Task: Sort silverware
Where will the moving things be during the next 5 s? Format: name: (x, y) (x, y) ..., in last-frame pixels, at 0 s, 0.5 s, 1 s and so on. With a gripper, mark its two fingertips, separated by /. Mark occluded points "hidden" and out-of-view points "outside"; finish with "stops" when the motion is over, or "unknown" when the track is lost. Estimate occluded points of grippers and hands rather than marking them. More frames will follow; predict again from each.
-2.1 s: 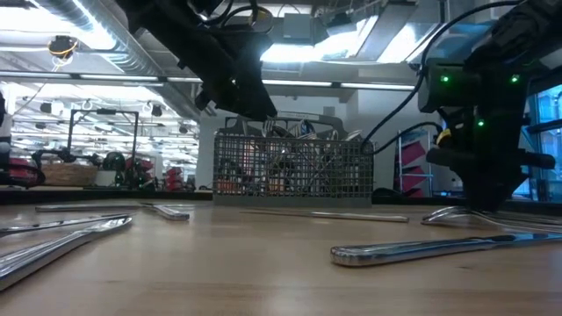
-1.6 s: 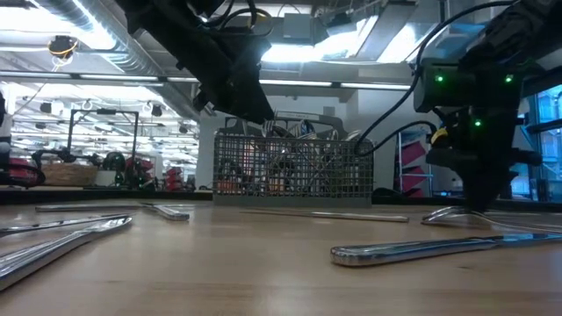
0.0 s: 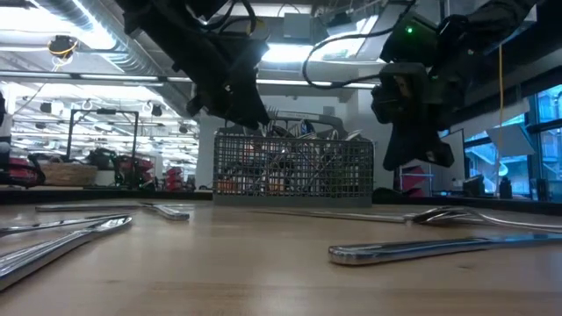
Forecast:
silver table knife: (328, 215) (328, 215) (328, 215) (328, 215) (324, 215) (314, 215) (304, 214) (298, 214) (298, 214) (299, 215) (302, 215)
robot's left gripper: (258, 127)/(267, 123) (268, 134)/(275, 129) (311, 157)/(312, 157) (338, 188)/(338, 191) (310, 217)/(308, 219) (287, 229)/(284, 233) (272, 237)/(272, 237) (274, 234)/(274, 234) (277, 234)/(277, 234) (280, 232)/(280, 232) (290, 228)/(290, 228)
robot's right gripper: (386, 168)/(387, 169) (385, 167)/(385, 167) (384, 163)/(384, 163) (382, 161)/(383, 161) (380, 158)/(380, 159) (380, 158)/(380, 159) (380, 158)/(380, 158) (391, 160)/(387, 162) (394, 207)/(382, 201) (391, 223)/(381, 217) (393, 224)/(390, 223)

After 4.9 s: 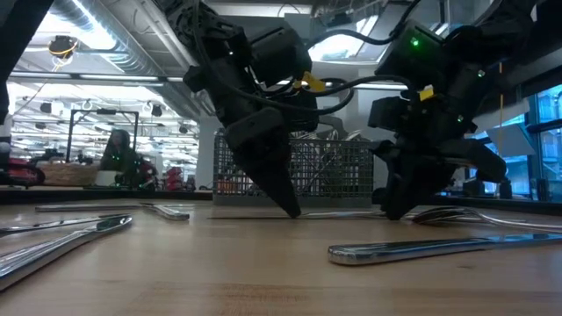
silver table knife: (302, 215) (304, 215) (300, 215) (294, 211) (292, 209) (292, 207) (294, 204) (295, 199) (292, 184) (223, 115) (187, 57)
robot's left gripper: (290, 228)/(290, 228) (291, 227)/(291, 228) (301, 192)/(299, 191) (300, 192)/(296, 192) (309, 196)/(305, 199) (309, 196)/(305, 199) (305, 210)/(301, 214) (298, 224)/(297, 226) (285, 207)/(285, 207) (228, 135)/(227, 135) (207, 86)/(207, 86)
robot's right gripper: (393, 224)/(390, 223) (395, 225)/(391, 224) (410, 224)/(406, 225) (392, 208)/(390, 210) (391, 205)/(389, 207) (392, 203)/(391, 206) (394, 200)/(393, 204) (391, 195)/(389, 199) (378, 188)/(377, 192) (373, 107)/(371, 110) (378, 91)/(377, 93)

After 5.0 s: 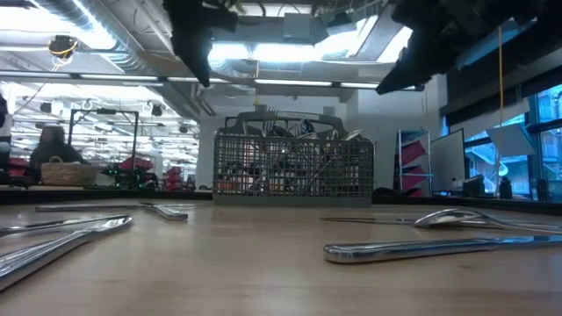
silver table knife: (187, 57) (182, 98) (209, 104) (232, 119) (242, 139) (241, 149) (241, 155) stops
robot's left gripper: (207, 86)/(207, 86) (178, 113)/(177, 113) (193, 111)/(192, 112) (216, 94)/(215, 95) (218, 100)/(216, 100) (221, 100)/(216, 102) (231, 97)/(230, 99) (290, 88)/(290, 88) (269, 107)/(269, 107) (253, 129)/(253, 129) (253, 136)/(253, 136)
robot's right gripper: (378, 91)/(377, 93) (385, 101)/(384, 102) (386, 103)/(385, 103) (392, 111)/(391, 112) (398, 121)/(396, 121) (398, 121)/(396, 121) (426, 119)/(423, 122) (497, 142)/(493, 148) (507, 182)/(502, 184) (523, 218)/(515, 220) (500, 218)/(484, 220)

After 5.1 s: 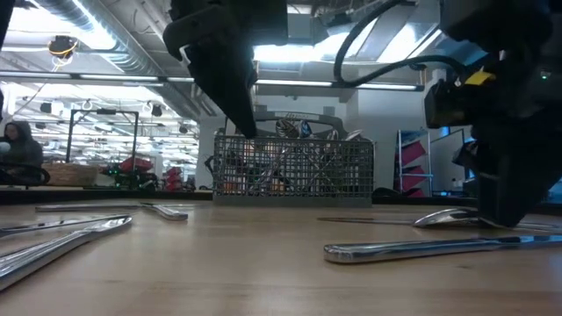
silver spoon: (493, 221) (491, 220) (486, 219) (459, 173) (377, 94) (321, 69) (306, 89) (314, 110) (323, 131) (323, 152) (323, 156)
silver fork: (494, 223) (493, 223) (489, 224) (484, 225) stops
robot's left gripper: (253, 136)/(253, 136) (253, 136)/(253, 136) (253, 136)/(253, 136) (250, 130)/(250, 130) (236, 60)/(236, 60) outside (169, 2)/(169, 2) (171, 2)/(171, 1) (177, 9)/(177, 9) (181, 21)/(182, 20) (181, 21)/(182, 21)
robot's right gripper: (503, 227)/(487, 228) (498, 239)/(489, 238) (485, 232)/(484, 232) (446, 181)/(445, 182) (351, 107)/(350, 107) (307, 66)/(307, 66) (296, 79)/(296, 79) (309, 103)/(310, 103) (313, 118)/(315, 118) (318, 136)/(324, 134) (330, 90)/(338, 91)

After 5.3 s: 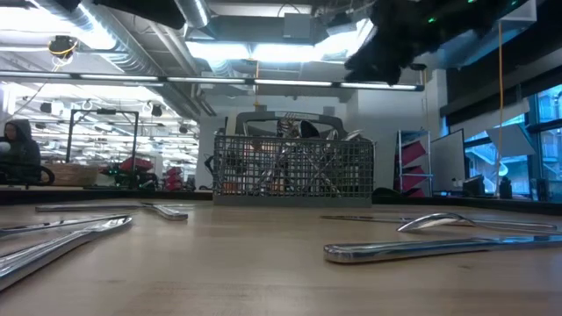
silver table knife: (439, 222) (439, 222) (439, 222) (439, 222) (436, 223) (420, 221) (408, 220) (403, 218) (396, 218) (391, 218) (387, 219)
robot's left gripper: (185, 24)/(185, 24) (263, 75)/(263, 75) (315, 117)/(315, 117) (314, 127)/(314, 127) (313, 128)/(313, 128) (318, 132)/(318, 132) (344, 179)/(344, 179) (376, 178)/(383, 179) (379, 216)/(386, 219) (376, 227)/(380, 230) (376, 230)/(379, 232)
robot's right gripper: (345, 67)/(345, 80) (469, 141)/(459, 152) (545, 207)/(528, 206) (546, 227)/(528, 226) (538, 231)/(530, 230) (516, 226)/(516, 226) (506, 222)/(506, 222) (500, 228)/(500, 228) (496, 232)/(496, 232) (490, 229)/(490, 229) (489, 227)/(489, 227)

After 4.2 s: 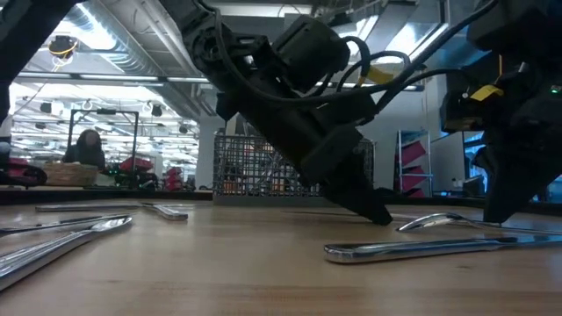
robot's left gripper: (378, 224)/(385, 228) (377, 229)/(378, 230) (375, 229)/(379, 231) (366, 233)/(369, 237) (361, 239)/(362, 241) (366, 241)/(366, 241) (367, 239)/(367, 240) (364, 236)/(365, 240) (365, 237)/(365, 237) (362, 240)/(362, 240) (363, 235)/(364, 235)
robot's right gripper: (494, 231)/(494, 231) (489, 228)/(489, 228) (492, 228)/(492, 229) (507, 242)/(507, 242) (506, 245)/(506, 245) (502, 243)/(502, 243) (501, 242)/(500, 242) (502, 242)/(502, 242) (497, 239)/(497, 239) (499, 212)/(499, 212) (496, 204)/(486, 210)

